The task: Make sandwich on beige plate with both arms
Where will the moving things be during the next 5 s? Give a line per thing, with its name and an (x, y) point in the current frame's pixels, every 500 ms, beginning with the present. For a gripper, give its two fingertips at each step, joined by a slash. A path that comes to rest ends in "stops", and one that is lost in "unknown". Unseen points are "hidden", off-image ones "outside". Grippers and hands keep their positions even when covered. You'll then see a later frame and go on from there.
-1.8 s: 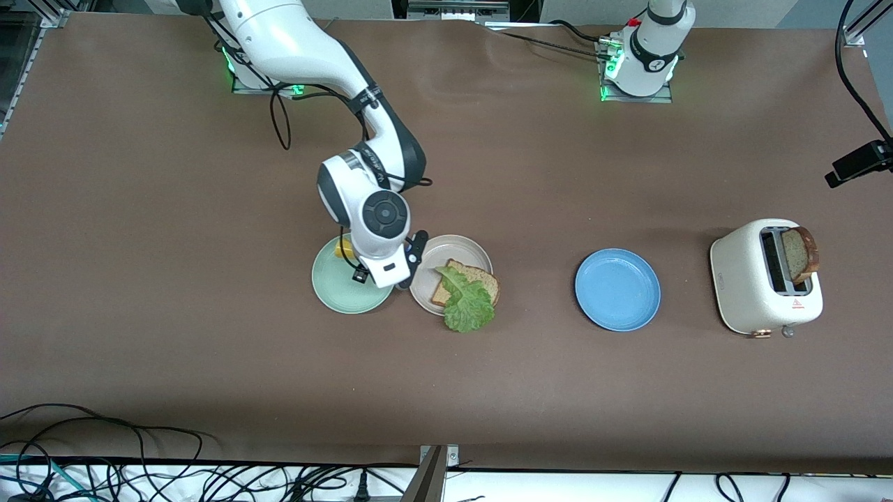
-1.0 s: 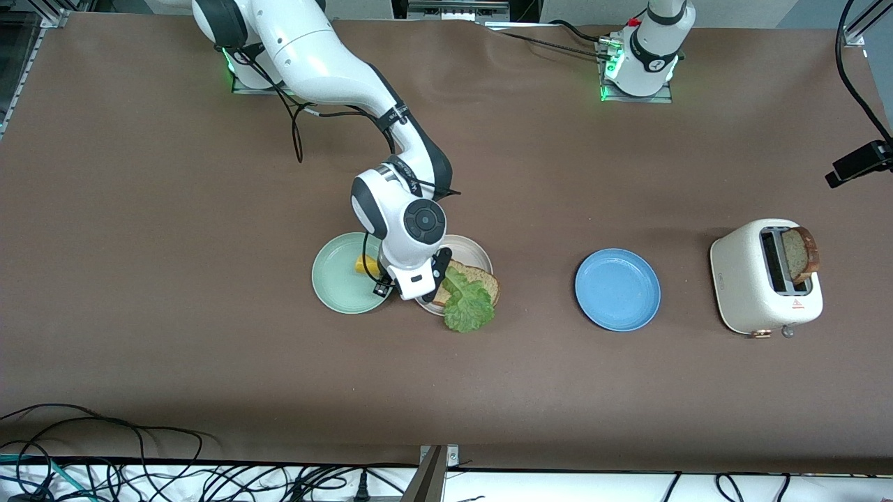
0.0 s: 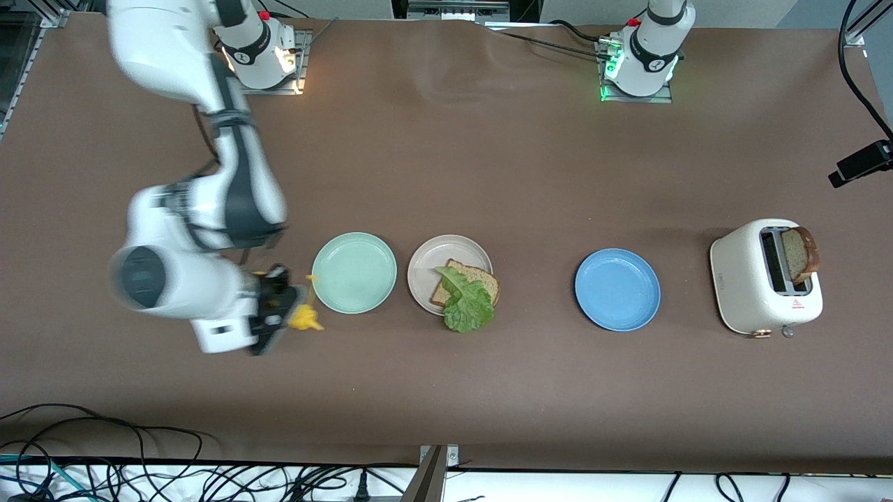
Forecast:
yellow mustard bottle: (297, 310) (253, 309) (228, 298) (229, 267) (229, 233) (237, 222) stops
dark-crusted bread slice: (798, 257) (798, 257) (798, 257) (798, 257) (798, 257) (798, 257) (798, 257) (799, 256) (801, 255) (815, 240) (771, 236)
robot's left gripper: (834, 181)/(890, 166) (834, 181)/(889, 167) (827, 204)/(878, 188) (825, 212)/(874, 196) (837, 223)/(886, 209) (815, 245)/(860, 233) (787, 259)/(830, 254) (787, 256)/(812, 255) (800, 253)/(806, 253) (825, 232)/(830, 232) (779, 225)/(784, 226)
robot's right gripper: (278, 305)/(281, 300) (235, 311)/(238, 307) (246, 300)/(248, 296) (245, 271)/(246, 267) (246, 238)/(247, 234) (253, 228)/(254, 224) (252, 227)/(253, 223) (254, 225)/(255, 221) (248, 233)/(254, 215) (220, 238)/(233, 204) (173, 237)/(183, 201)

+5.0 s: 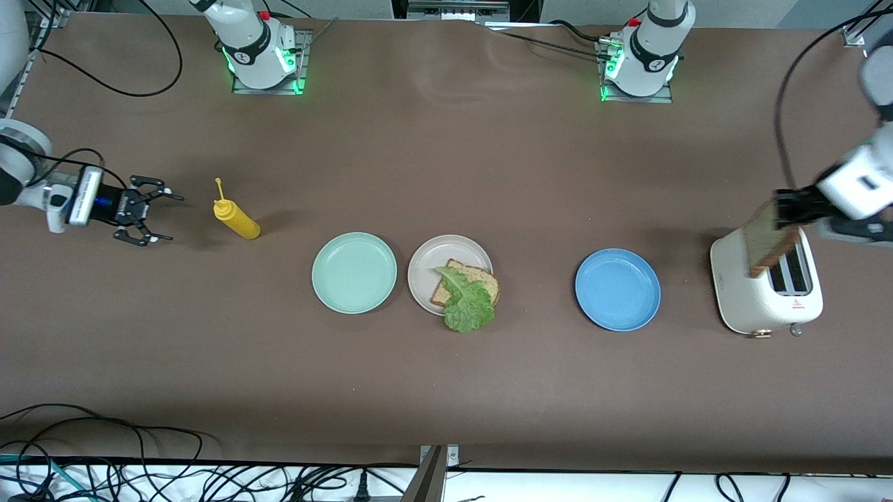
dark-crusted bread slice: (770, 236) (656, 239) (541, 242) (450, 248) (455, 268) (462, 275) (467, 284) stops
beige plate: (449, 275) (449, 275) (449, 275) (449, 275) (449, 275) (453, 280) (458, 286) stops
light brown bread slice: (465, 287) (465, 287) (465, 287) (465, 287) (465, 287) (469, 292) (475, 299) stops
green lettuce leaf: (466, 301) (466, 301) (466, 301) (466, 301) (466, 301) (472, 306) (479, 312) stops
robot's left gripper: (777, 225)/(781, 226) (648, 228)/(651, 229) (520, 229)/(522, 229) (456, 247)/(458, 247) (463, 264)/(465, 264) (468, 269)/(470, 269) (480, 285)/(485, 285) (481, 287)/(496, 289) (507, 311)/(529, 312) (614, 335)/(645, 341) (719, 254)/(766, 269)
robot's right gripper: (173, 237)/(183, 201) (150, 243)/(159, 205) (145, 247)/(153, 208) (113, 258)/(122, 217) (95, 264)/(111, 226) (82, 254)/(115, 226) (55, 209)/(105, 204) (45, 191)/(97, 200) (68, 189)/(122, 198) stops

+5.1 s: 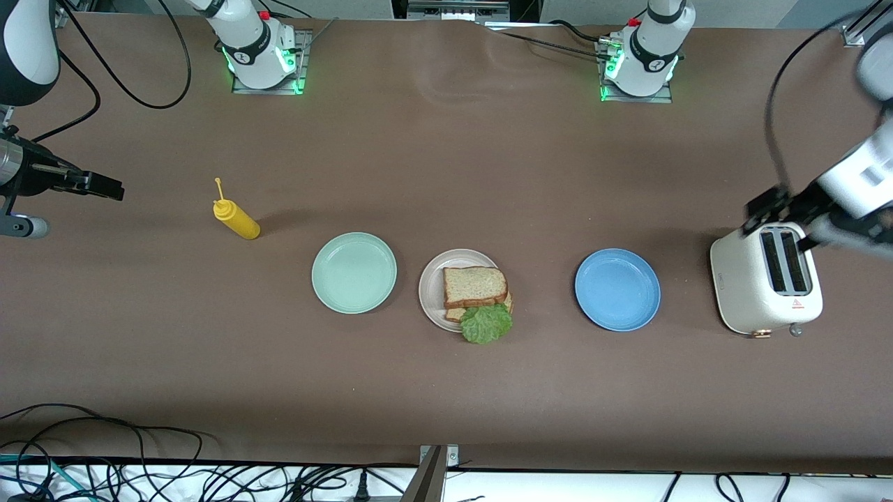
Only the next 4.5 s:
robot's left gripper: (745, 232)/(796, 247) (792, 128)/(853, 134) (758, 123)/(818, 127) (746, 127)/(805, 131) (755, 142)/(814, 146) (774, 166)/(836, 168) stops

